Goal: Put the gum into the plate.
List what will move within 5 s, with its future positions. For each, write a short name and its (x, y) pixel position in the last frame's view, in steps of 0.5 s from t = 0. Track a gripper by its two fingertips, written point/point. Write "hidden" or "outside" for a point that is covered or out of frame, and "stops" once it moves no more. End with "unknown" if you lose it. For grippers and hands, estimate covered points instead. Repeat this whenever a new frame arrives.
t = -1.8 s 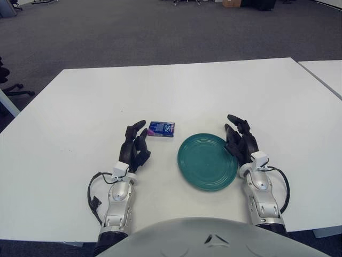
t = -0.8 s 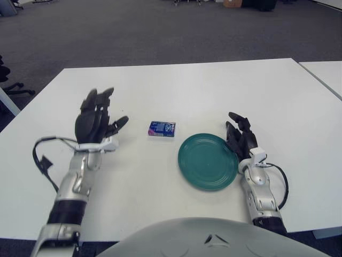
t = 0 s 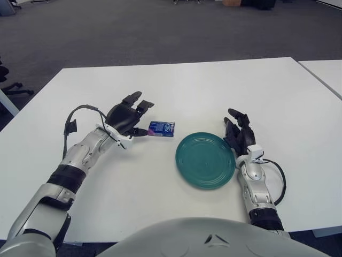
blue gum pack: (161, 129) (161, 129) (161, 129) (161, 129) (162, 129) (162, 127) (161, 124) (163, 122) (177, 116) (188, 118) (194, 132)
left gripper: (148, 133)/(153, 104) (156, 143)/(165, 117) (157, 147)/(167, 120) (161, 147)/(170, 120) (165, 140)/(170, 122) (163, 137)/(170, 121) (160, 135)/(170, 119) (161, 133)/(172, 116) (175, 127)/(187, 110) (185, 129)/(199, 112) (190, 142)/(206, 126)
right gripper: (227, 120)/(229, 110) (227, 120)/(228, 109) (227, 120)/(229, 109) (227, 122)/(228, 110) (227, 122)/(228, 110) (228, 122)/(229, 110) (229, 122)/(231, 110) (230, 122)/(232, 110) (231, 124)/(232, 112) stops

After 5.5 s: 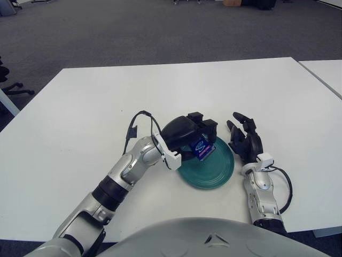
blue gum pack: (199, 146) (201, 151) (203, 156) (205, 161) stops
left gripper: (194, 155)/(213, 141) (197, 159)/(216, 133) (200, 163)/(220, 125) (203, 167)/(223, 117) (177, 142)/(187, 111) (151, 117)/(151, 106) (137, 125)/(141, 113) (135, 139)/(145, 127) (139, 144)/(151, 132) (145, 144)/(155, 133) (147, 143)/(156, 132)
right gripper: (233, 126)/(234, 114) (232, 126)/(232, 114) (230, 125)/(231, 114) (229, 125)/(230, 115) (228, 127)/(229, 116) (228, 130)/(229, 118) (226, 130)/(227, 118) (226, 131)/(227, 120) stops

